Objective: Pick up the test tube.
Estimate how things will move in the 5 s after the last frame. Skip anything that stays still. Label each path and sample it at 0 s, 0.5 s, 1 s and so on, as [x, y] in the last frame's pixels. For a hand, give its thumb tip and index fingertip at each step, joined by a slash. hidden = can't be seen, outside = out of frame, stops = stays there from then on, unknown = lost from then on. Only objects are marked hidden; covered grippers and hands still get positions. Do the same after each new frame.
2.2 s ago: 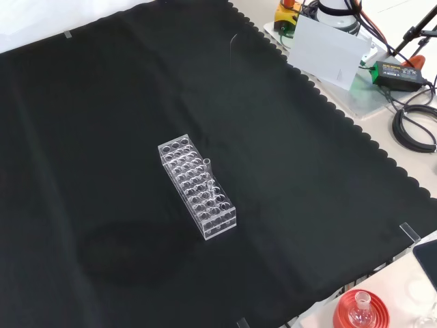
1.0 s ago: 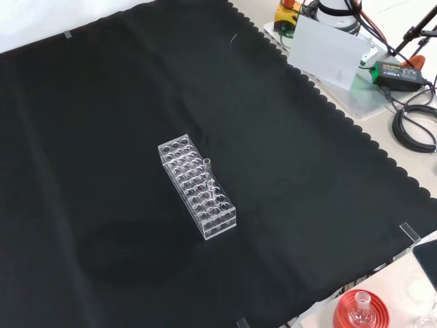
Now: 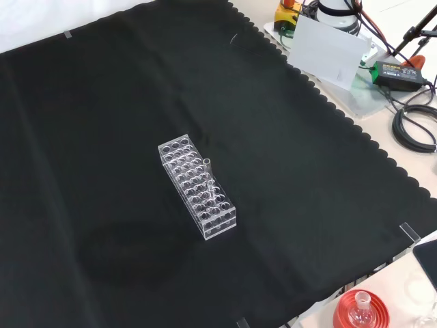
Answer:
white five-fingered robot hand: outside outside outside [210, 46]/[151, 48] [210, 62]/[152, 67] [209, 91]/[154, 101] [214, 107]/[161, 121] [219, 122]/[169, 140] [223, 135]/[176, 156] [224, 145]/[179, 167] [224, 152]/[182, 174]

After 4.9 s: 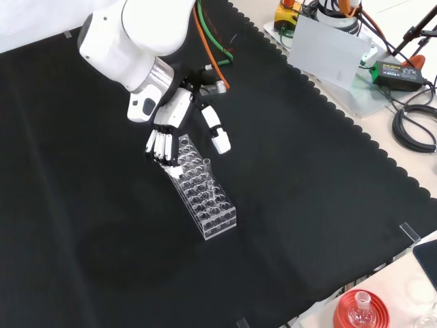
clear glass test tube: [209, 180] [209, 180] [209, 180] [209, 180] [209, 180] [209, 180] [206, 179] [204, 176] [206, 170] [209, 167] [208, 163]
white five-fingered robot hand: [223, 151]/[180, 173] [227, 158]/[187, 179] [226, 161]/[191, 178] [223, 162]/[192, 175] [221, 165]/[193, 177] [220, 167]/[195, 176] [214, 168]/[196, 173] [210, 167]/[197, 169] [213, 160]/[201, 162] [218, 156]/[204, 157] [217, 153]/[203, 154]

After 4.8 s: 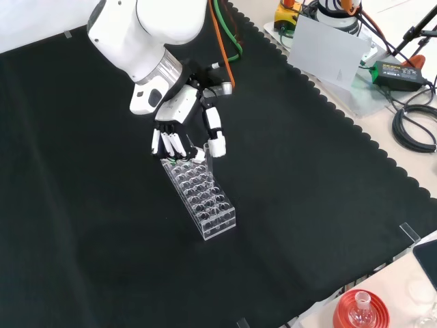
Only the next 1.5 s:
clear glass test tube: [209, 165] [208, 161] [204, 154] [200, 147]
white five-fingered robot hand: [217, 154]/[203, 156] [216, 151]/[202, 152] [212, 142]/[200, 142] [209, 133]/[198, 133]

